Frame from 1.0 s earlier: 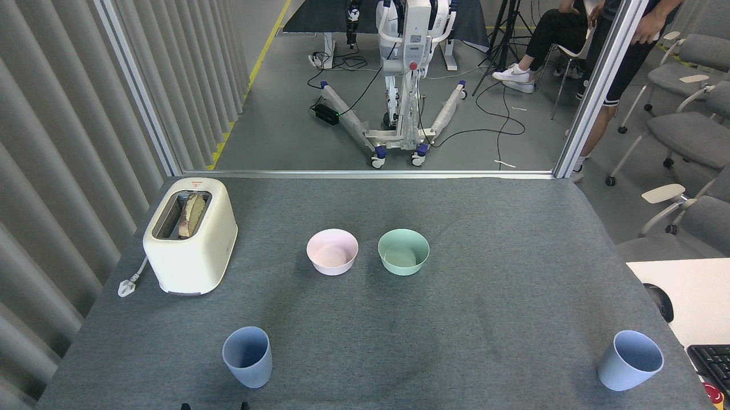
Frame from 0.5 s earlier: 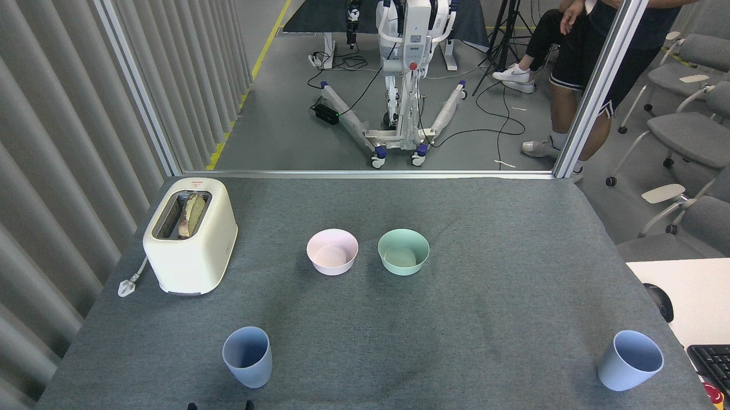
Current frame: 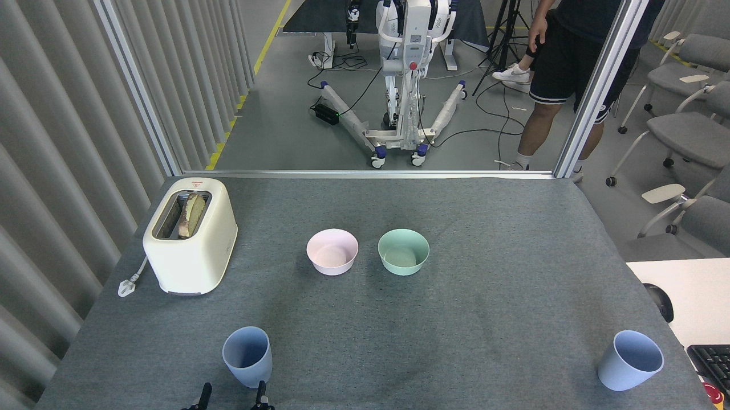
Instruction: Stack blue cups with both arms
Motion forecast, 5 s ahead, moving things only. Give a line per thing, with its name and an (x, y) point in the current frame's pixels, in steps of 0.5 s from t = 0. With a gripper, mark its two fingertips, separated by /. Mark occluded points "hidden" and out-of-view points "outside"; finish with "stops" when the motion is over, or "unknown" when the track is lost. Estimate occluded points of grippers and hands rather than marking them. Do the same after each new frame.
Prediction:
blue cup: (248, 356) (248, 356) (247, 355) (271, 352) (369, 357) (375, 366) stops
robot's left gripper: (208, 382)/(258, 379) (221, 367)/(268, 366) (232, 351)/(263, 350) (254, 342)/(275, 343) (369, 347)/(386, 355) (359, 353)/(390, 369) (351, 355)/(395, 377) (332, 386)/(378, 406) outside (244, 409)/outside (243, 408)/outside
robot's right gripper: outside outside outside outside outside outside outside outside outside (655, 401)/(601, 390) (660, 383)/(607, 371)

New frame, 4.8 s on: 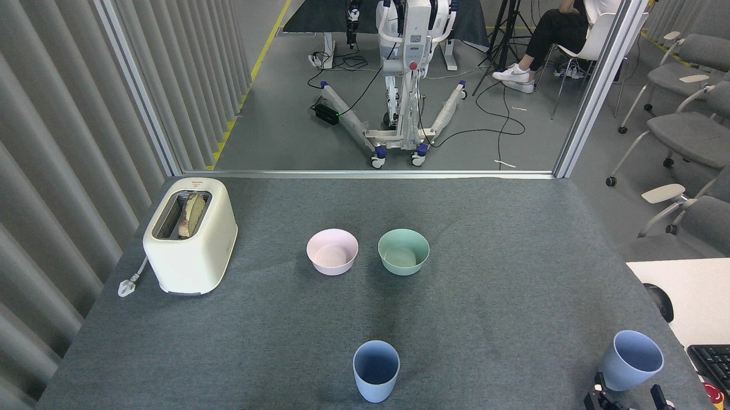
blue cup: (630, 360) (631, 357) (631, 355) (577, 316) (452, 310) (381, 330) (376, 340) (379, 347) (378, 358) stops
robot's right gripper: (659, 385)/(605, 374) (663, 369)/(610, 356) (638, 357)/(612, 351) (608, 313)/(583, 313) (452, 303)/(430, 312) (378, 325)/(355, 338) (385, 337)/(361, 350) (400, 337)/(356, 361) (400, 338)/(355, 363) (446, 307)/(397, 322) (563, 397)/(510, 400)

